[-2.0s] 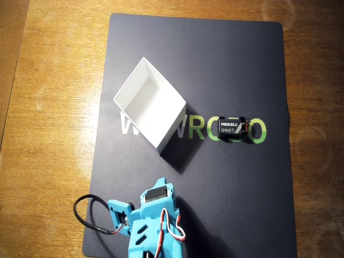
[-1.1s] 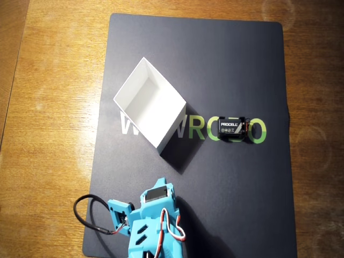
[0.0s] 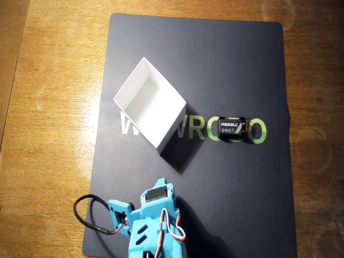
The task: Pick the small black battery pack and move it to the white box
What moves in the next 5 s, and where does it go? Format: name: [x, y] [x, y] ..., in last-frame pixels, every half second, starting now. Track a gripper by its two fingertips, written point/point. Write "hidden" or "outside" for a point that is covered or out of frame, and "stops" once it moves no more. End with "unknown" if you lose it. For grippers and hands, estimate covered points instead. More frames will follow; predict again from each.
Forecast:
blue robot gripper: [162, 178]/[163, 184] [162, 178]/[163, 184] [162, 178]/[163, 184] [161, 179]/[162, 184] [167, 159]/[168, 165] [219, 134]/[218, 142] [237, 143]/[239, 156] [245, 141]/[254, 163] [247, 128]/[253, 159] [240, 114]/[242, 151] [231, 113]/[233, 150]

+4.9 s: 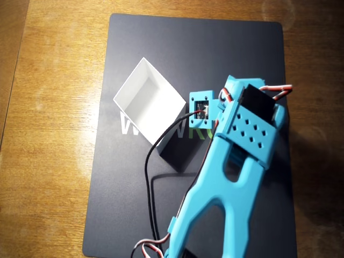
blue robot gripper: [232, 112]/[234, 149] [226, 119]/[226, 153] [226, 116]/[226, 149] [229, 117]/[231, 148] [231, 118]/[233, 146] [231, 118]/[233, 142] [231, 118]/[232, 140] [229, 120]/[231, 141] [230, 122]/[231, 142] [233, 119]/[235, 142] [203, 85]/[209, 113]

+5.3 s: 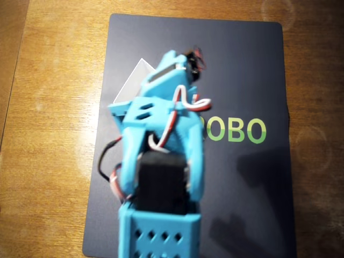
small black battery pack: [182, 69] [167, 74] [152, 80] [148, 86] [150, 93] [152, 99] [153, 104] [153, 106] [154, 109] stops
blue robot gripper: [173, 53]/[181, 84] [160, 59]/[165, 88] [148, 66]/[148, 92] [146, 74]/[143, 98] [149, 82]/[145, 104] [152, 88]/[147, 109] [154, 93]/[148, 113] [154, 95]/[147, 115] [155, 97]/[146, 120] [152, 90]/[144, 117] [144, 72]/[141, 104]

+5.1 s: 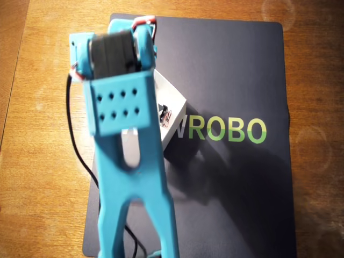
blue robot gripper: [142, 69]/[140, 101] [144, 98]/[146, 132] [160, 142]/[160, 161] [163, 160]/[163, 169] [163, 172]/[163, 178] [164, 178]/[164, 183] stops

